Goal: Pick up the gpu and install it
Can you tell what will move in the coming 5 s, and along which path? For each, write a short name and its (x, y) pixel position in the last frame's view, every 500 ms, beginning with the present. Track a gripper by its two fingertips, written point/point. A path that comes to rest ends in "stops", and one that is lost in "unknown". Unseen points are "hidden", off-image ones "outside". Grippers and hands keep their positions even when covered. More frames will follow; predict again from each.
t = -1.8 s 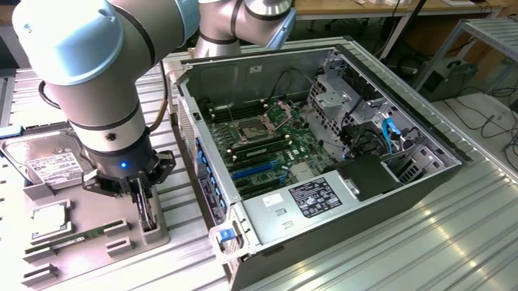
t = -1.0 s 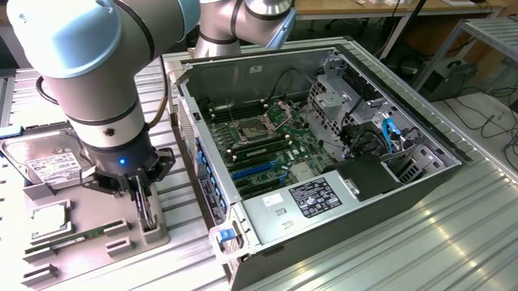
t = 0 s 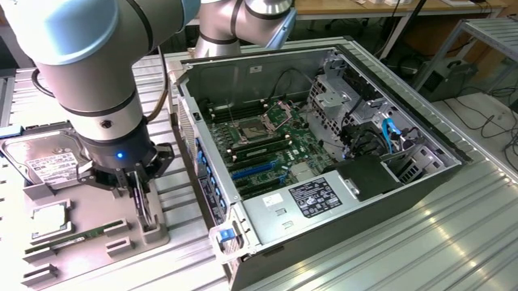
graphics card with black fan: (139, 191) (138, 189) (137, 187) (136, 184) (135, 181) (133, 177) (131, 172) (125, 153) (121, 139) (117, 128) (114, 119)
gripper: (145, 189)/(135, 192) (145, 187)/(134, 190) (144, 185)/(133, 188) (143, 182)/(132, 185) (142, 179)/(131, 182) (141, 175)/(130, 178) (140, 171)/(128, 174) (133, 148)/(121, 151) (129, 135)/(116, 138) (124, 119)/(110, 122) (123, 114)/(109, 117)

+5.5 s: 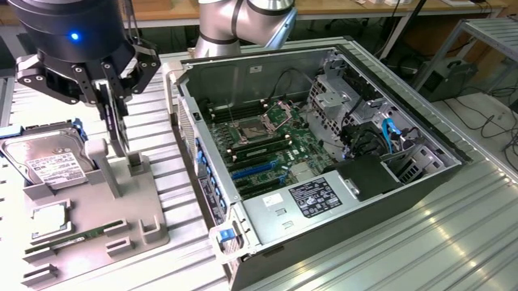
graphics card with black fan: (113, 115) (111, 111) (109, 106) (108, 101) (107, 96) (105, 91) (103, 85) (101, 78) (98, 72) (99, 74) (100, 79)
gripper: (122, 110)/(107, 112) (121, 106)/(106, 108) (119, 100)/(104, 103) (117, 95)/(102, 97) (116, 90)/(101, 92) (114, 84)/(98, 86) (112, 76)/(96, 79) (110, 70)/(94, 72) (108, 64)/(92, 66) (109, 66)/(92, 68) (111, 77)/(94, 80)

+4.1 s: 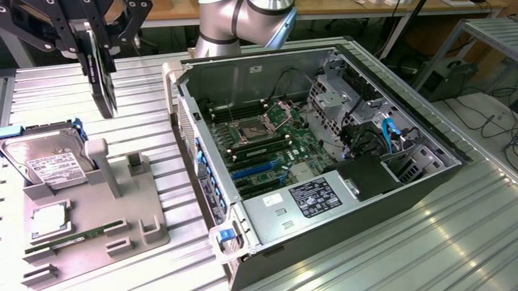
graphics card with black fan: (98, 70) (99, 75) (100, 80) (101, 85) (100, 85) (98, 82) (97, 78) (95, 74) (101, 73) (109, 72) (117, 71)
gripper: (108, 63)/(91, 66) (109, 68)/(92, 71) (111, 78)/(94, 80) (112, 85)/(94, 88) (111, 84)/(93, 86) (109, 77)/(90, 79) (107, 70)/(88, 73) (107, 70)/(88, 73) (109, 70)/(90, 72) (118, 69)/(99, 71) (127, 68)/(109, 70)

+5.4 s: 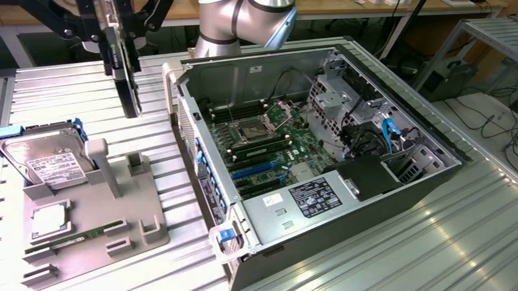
graphics card with black fan: (124, 70) (135, 69) (145, 68) (156, 66) (167, 65) (177, 64) (188, 62) (199, 61) (210, 60) (220, 59) (230, 58)
gripper: (134, 67)/(116, 69) (143, 66)/(125, 68) (153, 64)/(136, 67) (163, 63)/(146, 66) (173, 62)/(156, 64) (183, 61)/(167, 63) (192, 60)/(177, 62) (202, 59)/(186, 61) (213, 57)/(198, 59) (222, 56)/(207, 58) (231, 55)/(217, 57)

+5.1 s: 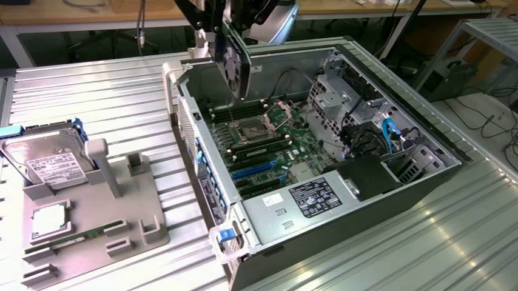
graphics card with black fan: (232, 58) (243, 57) (252, 56) (262, 55) (272, 54) (283, 52) (295, 51) (306, 49) (313, 47) (319, 45) (319, 45)
gripper: (233, 55)/(219, 57) (241, 54)/(228, 56) (250, 53)/(237, 55) (259, 52)/(246, 54) (271, 51)/(258, 52) (281, 50)/(269, 51) (296, 48)/(285, 49) (305, 46)/(294, 48) (312, 45)/(302, 46) (320, 43)/(309, 45) (320, 43)/(310, 45)

